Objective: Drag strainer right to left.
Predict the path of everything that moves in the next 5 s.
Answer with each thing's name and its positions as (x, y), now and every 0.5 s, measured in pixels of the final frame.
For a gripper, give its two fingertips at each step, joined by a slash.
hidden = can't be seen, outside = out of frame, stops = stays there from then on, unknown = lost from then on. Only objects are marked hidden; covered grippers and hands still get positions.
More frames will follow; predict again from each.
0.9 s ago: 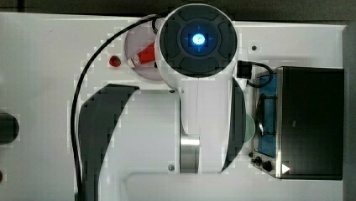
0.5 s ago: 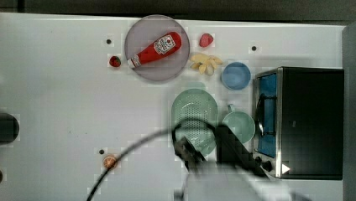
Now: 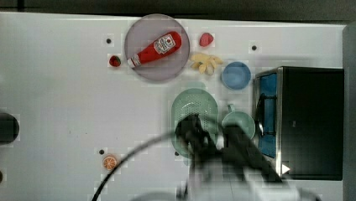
green oval strainer: (195, 123) (195, 123) (195, 123) (195, 123) (191, 121) (175, 123) (153, 121) (144, 120) (135, 119) (118, 115) (97, 117)
gripper: (220, 156)/(194, 122) (195, 147)/(185, 122) (186, 135)/(182, 111) (178, 137)/(176, 115) (172, 133)/(172, 110) (157, 136)/(155, 114) (140, 133)/(140, 110) (127, 131)/(126, 108) (119, 132)/(119, 109) (101, 126)/(102, 105) (78, 128)/(78, 106)

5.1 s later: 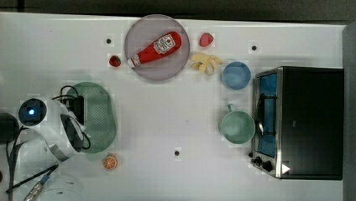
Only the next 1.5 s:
green oval strainer: (92, 118) (78, 120) (74, 120) (74, 120)
gripper: (75, 132)/(75, 110) (59, 134)/(58, 111) (75, 137)/(74, 115) (88, 128)/(82, 101)

